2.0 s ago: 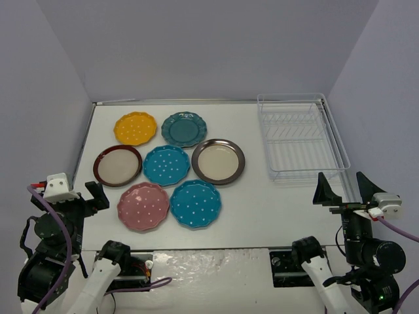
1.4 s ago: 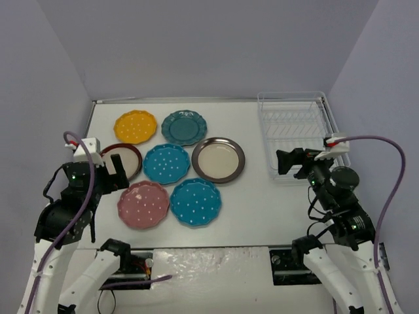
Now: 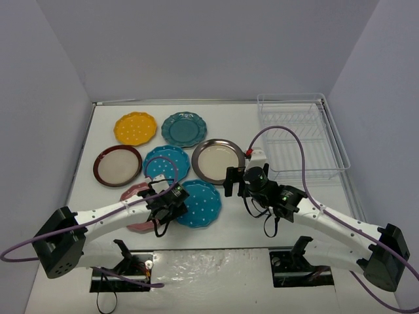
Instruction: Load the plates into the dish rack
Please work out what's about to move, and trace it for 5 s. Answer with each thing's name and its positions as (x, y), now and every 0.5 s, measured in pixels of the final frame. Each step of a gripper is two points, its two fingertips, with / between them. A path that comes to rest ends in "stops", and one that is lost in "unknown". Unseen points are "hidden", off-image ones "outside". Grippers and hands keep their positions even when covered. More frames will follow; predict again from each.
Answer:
blue polka-dot plate: (196, 203) (200, 203) (203, 203) (201, 206) (200, 205) (203, 199) (205, 198) (211, 192) (222, 190) (252, 132) (292, 115)
robot's left gripper: (170, 216)/(181, 210) (176, 214)/(181, 211) (181, 213)/(182, 212) (178, 213)/(180, 212) (178, 214)/(179, 213) (183, 211)/(184, 209) (185, 210)/(186, 209) (192, 207)/(193, 206) (183, 202)/(197, 187) (131, 173)/(159, 166) (118, 169)/(148, 169)
robot's right gripper: (224, 184)/(248, 181) (224, 186)/(247, 184) (225, 196)/(247, 196) (218, 202)/(238, 205) (215, 199)/(231, 204) (210, 199)/(224, 203) (216, 203)/(222, 205) (225, 194)/(228, 194) (235, 187)/(239, 187) (263, 131)/(269, 129) (321, 94)/(326, 93)

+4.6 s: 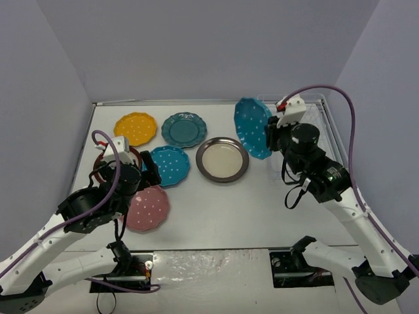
blue polka-dot plate: (254, 128) (297, 113) (324, 103) (324, 104) (319, 115) stops
pink polka-dot plate: (143, 207) (143, 207) (143, 207) (143, 207) (143, 207) (143, 207) (143, 207) (143, 207) (153, 209) (174, 212) (183, 211)
robot's left gripper: (127, 172)/(156, 165) (119, 170)/(149, 171) (121, 173)/(149, 173) (121, 174)/(148, 173) (120, 174)/(148, 172) (122, 174)/(148, 172) (123, 176)/(149, 173) (134, 195)/(159, 191) (158, 211)/(182, 211) (197, 203)/(220, 207) (184, 192)/(209, 194)
robot's right gripper: (267, 125)/(273, 124) (322, 94)/(328, 93) (334, 96)/(339, 95) (335, 97)/(340, 96) (328, 111)/(333, 111) (324, 111)/(335, 110) (323, 89)/(351, 90) (276, 99)/(303, 99) (246, 158)/(267, 155) (248, 172)/(269, 169) (250, 175)/(271, 173)

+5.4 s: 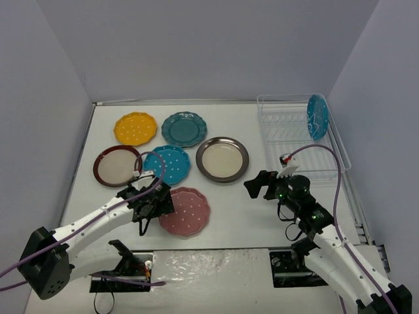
pink polka-dot plate: (184, 211) (186, 211) (189, 211) (201, 212) (204, 208) (206, 202) (207, 199) (208, 200) (208, 197) (223, 183) (255, 137)
robot's left gripper: (143, 215)/(167, 209) (152, 217)/(170, 211) (166, 216)/(168, 215) (176, 215)/(177, 214) (179, 212)/(180, 211) (182, 208)/(184, 207) (184, 207)/(185, 206) (186, 208)/(187, 207) (188, 208)/(189, 207) (173, 192)/(191, 182) (128, 178)/(156, 173)
robot's right gripper: (245, 183)/(265, 180) (243, 184)/(262, 182) (241, 186)/(260, 184) (233, 194)/(251, 194) (227, 201)/(243, 202) (222, 201)/(237, 203) (217, 200)/(230, 202) (218, 201)/(225, 202) (223, 194)/(226, 194) (236, 177)/(240, 176) (269, 129)/(275, 127)

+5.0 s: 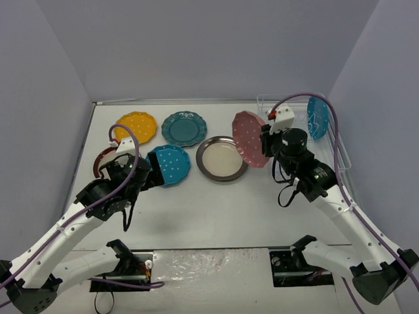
pink polka-dot plate: (251, 139) (299, 107) (309, 108) hidden hidden hidden hidden hidden (312, 118) stops
robot's left gripper: (131, 178)/(158, 172) (124, 178)/(153, 178) (118, 180)/(145, 178) (120, 181)/(147, 179) (120, 181)/(147, 179) (120, 181)/(147, 179) (120, 181)/(146, 179) (122, 182)/(149, 179) (138, 197)/(160, 187) (147, 197)/(163, 181) (153, 186)/(162, 176)
robot's right gripper: (263, 135)/(268, 134) (309, 101)/(315, 100) (317, 102)/(323, 101) (322, 102)/(327, 101) (322, 105)/(327, 104) (318, 113)/(323, 113) (314, 108)/(327, 106) (311, 90)/(338, 90) (288, 115)/(311, 120) (269, 136)/(289, 137) (265, 144)/(285, 144)

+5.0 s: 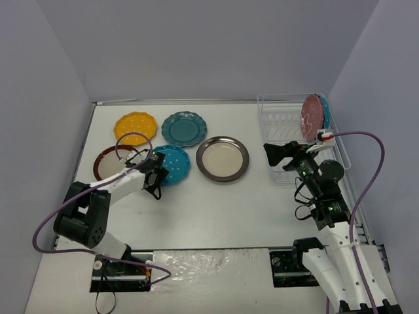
blue polka-dot plate: (166, 165) (171, 173) (174, 191) (179, 195) (183, 193) (189, 185) (217, 162) (272, 114) hidden hidden (307, 110)
robot's left gripper: (154, 185)/(162, 176) (159, 183)/(160, 181) (152, 202)/(153, 201) (158, 205)/(159, 204) (161, 205)/(162, 203) (164, 203)/(165, 201) (150, 185)/(167, 171) (127, 169)/(153, 166) (127, 176)/(153, 175) stops
robot's right gripper: (265, 144)/(285, 144) (254, 156)/(272, 156) (213, 191)/(229, 190) (200, 196)/(214, 198) (192, 193)/(201, 196) (198, 188)/(201, 188) (222, 165)/(227, 163) (289, 108)/(295, 107) (309, 102)/(314, 101) (311, 99)/(316, 97) (316, 103)/(321, 101)

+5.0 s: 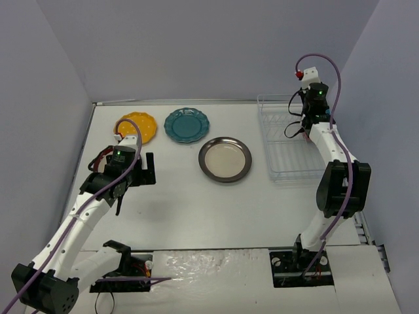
blue polka-dot plate: (308, 110) (304, 116) stops
cream plate with metallic rim: (225, 160) (225, 160) (225, 160) (225, 160) (225, 160) (225, 160) (228, 159) (221, 168) (198, 175) (194, 178) (194, 179)
robot's left gripper: (126, 176)/(152, 175) (127, 176)/(153, 175) (127, 177)/(152, 175) (136, 179)/(161, 176) (176, 180)/(197, 173) (196, 169)/(213, 161) (208, 166)/(213, 163) (199, 176)/(200, 175) (178, 180)/(179, 178) (174, 184)/(175, 183) (174, 187)/(175, 186)
robot's right gripper: (317, 101)/(322, 99) (310, 112)/(315, 111) (304, 108)/(322, 106) (304, 82)/(334, 85) (283, 133)/(304, 137) (276, 150)/(295, 151) (273, 153)/(293, 154) (251, 162)/(267, 165) (214, 179)/(230, 181) (211, 178)/(227, 183) (204, 178)/(217, 184)

